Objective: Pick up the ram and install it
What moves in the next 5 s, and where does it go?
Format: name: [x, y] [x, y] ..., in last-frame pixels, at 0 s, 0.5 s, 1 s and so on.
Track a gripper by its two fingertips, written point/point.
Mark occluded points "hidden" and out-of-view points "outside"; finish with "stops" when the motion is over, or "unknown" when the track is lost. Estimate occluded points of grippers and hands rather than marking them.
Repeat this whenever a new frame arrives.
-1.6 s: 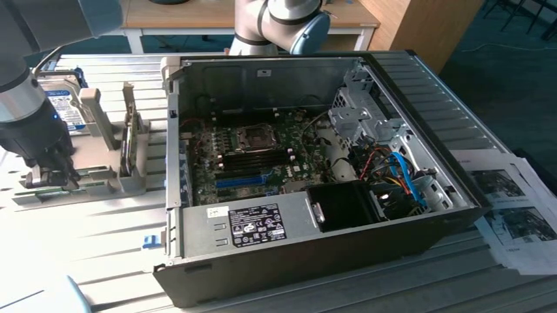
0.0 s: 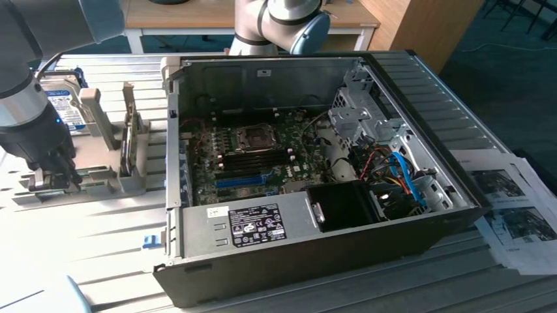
green RAM stick: [62, 190] [62, 190] [62, 190] [62, 190] [62, 190] [62, 190] [62, 190] [62, 190] [59, 188] [56, 184] [53, 180]
black robot gripper: [75, 192]/[72, 180] [75, 192]/[72, 181] [75, 191]/[73, 182] [75, 191]/[73, 183] [75, 190]/[73, 183] [75, 189]/[73, 184] [75, 189]/[73, 184] [75, 189]/[73, 184] [72, 186]/[70, 182] [69, 183]/[67, 179] [66, 180]/[64, 175]

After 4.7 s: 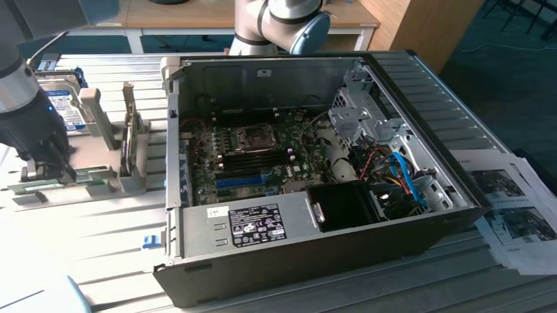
green RAM stick: [55, 183] [51, 179] [46, 174] [43, 169] [39, 163] [35, 157] [31, 152] [27, 146] [23, 141] [19, 136] [15, 130]
black robot gripper: [68, 182]/[66, 177] [65, 178]/[63, 174] [61, 173]/[59, 169] [57, 168]/[55, 164] [52, 162]/[51, 158] [48, 156]/[47, 152] [44, 151]/[43, 146] [39, 144]/[39, 140] [35, 139]/[35, 135] [32, 134]/[32, 130] [29, 129]/[29, 124]

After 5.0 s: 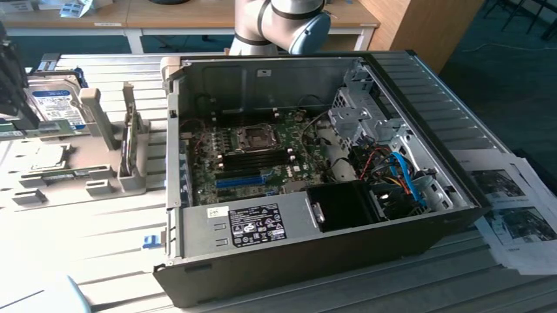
green RAM stick: [15, 130] [12, 126] [9, 122] [6, 117] [3, 113] [3, 113] [4, 112] [5, 112] [10, 112] [15, 112] [21, 111]
black robot gripper: [29, 129]/[29, 124] [25, 124]/[25, 120] [22, 120]/[22, 115] [18, 115]/[19, 111] [15, 110]/[16, 106] [16, 110]/[17, 106] [18, 110]/[19, 106] [19, 110]/[20, 106] [24, 110]/[25, 106] [29, 110]/[30, 105] [36, 110]/[36, 105]

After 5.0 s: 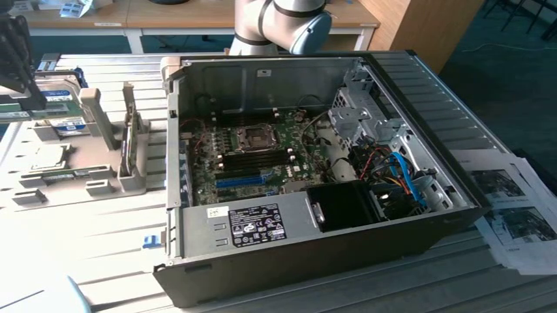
green RAM stick: [21, 111] [27, 111] [34, 111] [41, 110] [45, 110] [49, 110] [53, 110] [56, 110] stops
black robot gripper: [36, 110]/[36, 105] [42, 109]/[42, 105] [49, 109]/[49, 104] [56, 109]/[56, 104] [61, 108]/[61, 104] [66, 108]/[66, 104] [71, 108]/[71, 104] [74, 107]/[74, 103] stops

